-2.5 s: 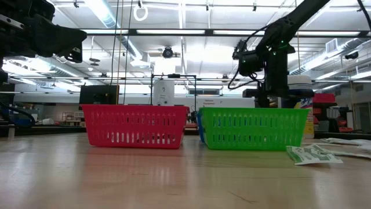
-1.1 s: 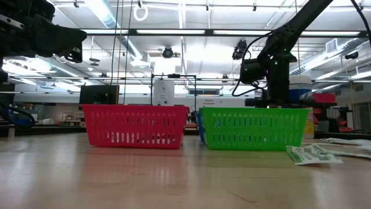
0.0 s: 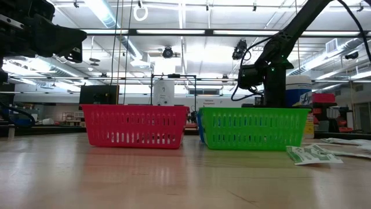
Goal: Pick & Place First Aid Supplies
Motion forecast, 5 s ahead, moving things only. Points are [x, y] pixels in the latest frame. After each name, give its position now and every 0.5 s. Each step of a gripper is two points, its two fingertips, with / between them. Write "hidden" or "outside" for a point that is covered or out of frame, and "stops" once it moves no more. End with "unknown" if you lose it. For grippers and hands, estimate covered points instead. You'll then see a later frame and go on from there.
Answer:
flat green-printed packet: hidden hidden hidden hidden hidden hidden [227, 77] [234, 65] [236, 62] [234, 77] [239, 109]
robot's right gripper: [264, 138]/[280, 140] [266, 139]/[280, 140] [270, 139]/[278, 140] [268, 132]/[275, 133] [255, 118]/[262, 120] [246, 105]/[252, 108] [225, 82]/[229, 87] [227, 60]/[228, 67] [232, 57]/[230, 62] [229, 79]/[227, 82] [237, 78]/[232, 84]

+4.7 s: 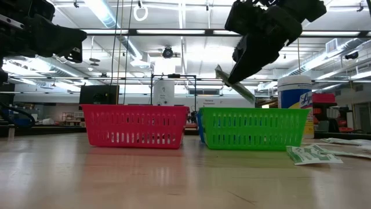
flat green-printed packet: [235, 85] [243, 125] [246, 140] stops
robot's right gripper: [231, 82]/[229, 85] [239, 76]/[233, 84] [244, 59]/[236, 71] [254, 62]/[249, 69] [266, 83]/[253, 79] [272, 102]/[259, 99] [266, 110]/[255, 107] [249, 107]/[244, 102] [255, 109]/[252, 105] [272, 115]/[258, 109] [283, 125]/[263, 124]

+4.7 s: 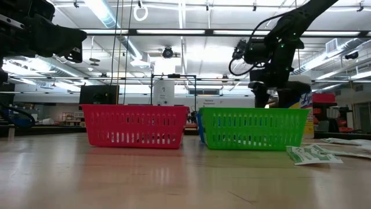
robot's right gripper: [276, 118]/[259, 114] [292, 134]/[269, 132] [275, 126]/[256, 124] [278, 133]/[258, 131] [277, 138]/[257, 134] [281, 141]/[260, 138] [281, 141]/[263, 139] [281, 141]/[267, 140] [282, 142]/[269, 140] [281, 142]/[272, 141] [279, 136]/[271, 135]

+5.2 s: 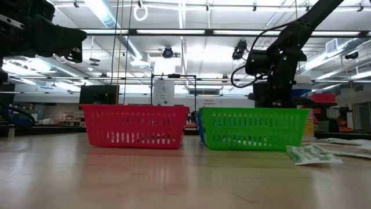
robot's right gripper: [274, 131]/[266, 129] [270, 127]/[264, 125] [277, 128]/[270, 127] [283, 131]/[271, 131] [285, 138]/[273, 137] [282, 139]/[273, 139] [281, 142]/[273, 141] [277, 141]/[273, 141] [276, 139]/[272, 139] [276, 137]/[272, 137] [267, 120]/[264, 120]

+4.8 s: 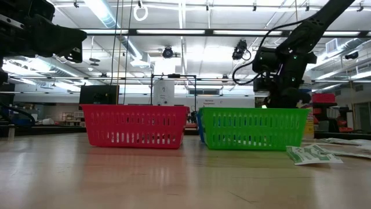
robot's right gripper: [272, 129]/[268, 129] [262, 108]/[260, 109] [260, 105]/[260, 106] [260, 116]/[261, 117] [264, 128]/[261, 129] [263, 131]/[264, 133] [265, 133]/[263, 133] [268, 141]/[265, 140] [268, 142]/[267, 142] [268, 142]/[268, 142] [267, 138]/[267, 138]

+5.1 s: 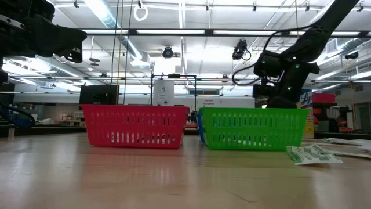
white wrapped gauze roll: hidden hidden hidden [238, 76] [241, 60] [243, 73] [248, 96] [252, 139] stops
robot's right gripper: [264, 135]/[264, 135] [258, 119]/[258, 119] [248, 95]/[248, 95] [249, 82]/[248, 83] [257, 69]/[254, 70] [254, 73]/[252, 75] [264, 103]/[261, 104] [267, 100]/[257, 104] [264, 86]/[248, 93] [259, 82]/[254, 87] [276, 102]/[275, 103]

